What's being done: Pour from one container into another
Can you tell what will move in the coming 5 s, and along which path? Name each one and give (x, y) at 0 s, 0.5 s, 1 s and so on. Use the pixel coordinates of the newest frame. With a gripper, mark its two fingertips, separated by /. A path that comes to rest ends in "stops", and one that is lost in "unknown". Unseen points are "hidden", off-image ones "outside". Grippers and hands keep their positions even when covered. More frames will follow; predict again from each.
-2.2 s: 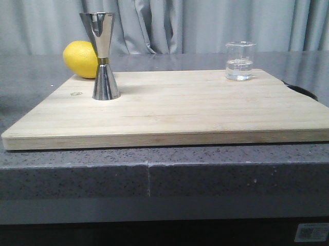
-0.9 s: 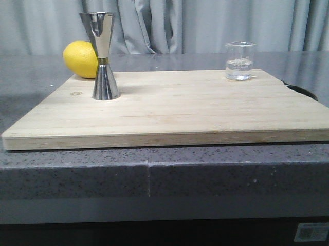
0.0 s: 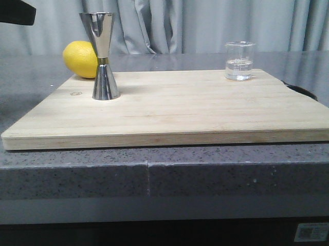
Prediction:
robot's left gripper: (32, 15)/(32, 15) (30, 23)/(31, 22) (30, 23)/(32, 21) (32, 17)/(37, 11) (73, 45)/(76, 39) (100, 58)/(105, 57) (107, 62)/(115, 63) (121, 64)/(128, 64) (122, 63)/(127, 63) stops

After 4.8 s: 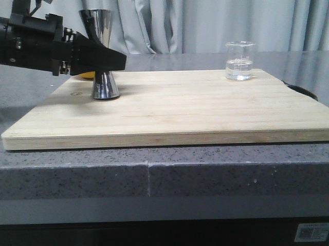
steel jigger: (100, 54) (102, 53) (119, 54) (126, 33) (126, 16) (131, 13) (139, 12) (144, 11) stops
robot's left gripper: (123, 63)/(126, 63) (124, 62)/(126, 62) (140, 66)/(142, 67) (151, 41)/(152, 43) (148, 18)/(150, 18) (168, 16)/(169, 16) (168, 12)/(170, 12) stops
robot's right gripper: outside outside outside outside outside (299, 7)/outside (275, 31)/(321, 25) (269, 38)/(314, 34) (246, 57)/(286, 52) (234, 56)/(272, 51) (227, 49)/(263, 45)

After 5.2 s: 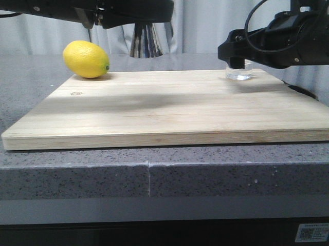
robot's right gripper: (225, 52)/(261, 47) (224, 61)/(259, 56) (222, 61)/(257, 56) (221, 61)/(256, 57) (220, 61)/(254, 57) (223, 61)/(249, 57) (222, 62)/(248, 57) (225, 61)/(245, 58) stops

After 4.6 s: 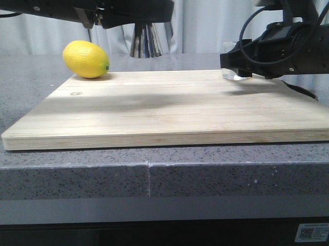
small glass beaker: (237, 61) (236, 59) (241, 34) (245, 11) hidden hidden hidden hidden hidden hidden hidden
robot's right gripper: (226, 61)/(244, 58) (225, 60)/(244, 57) (231, 34)/(251, 31) outside outside outside outside outside outside outside outside

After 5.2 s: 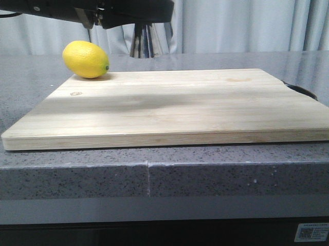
steel jigger: (144, 11) (144, 11) (144, 11) (144, 11) (144, 11) (143, 13) (148, 14) (148, 14) (148, 18) stops
robot's left gripper: (168, 11)/(170, 11) (168, 11)/(170, 11) (168, 11)/(170, 11) (168, 11)/(170, 11) (168, 12)/(170, 11) (169, 14)/(171, 14) (173, 14)/(175, 14) (173, 14)/(175, 14) (173, 20)/(175, 20) stops

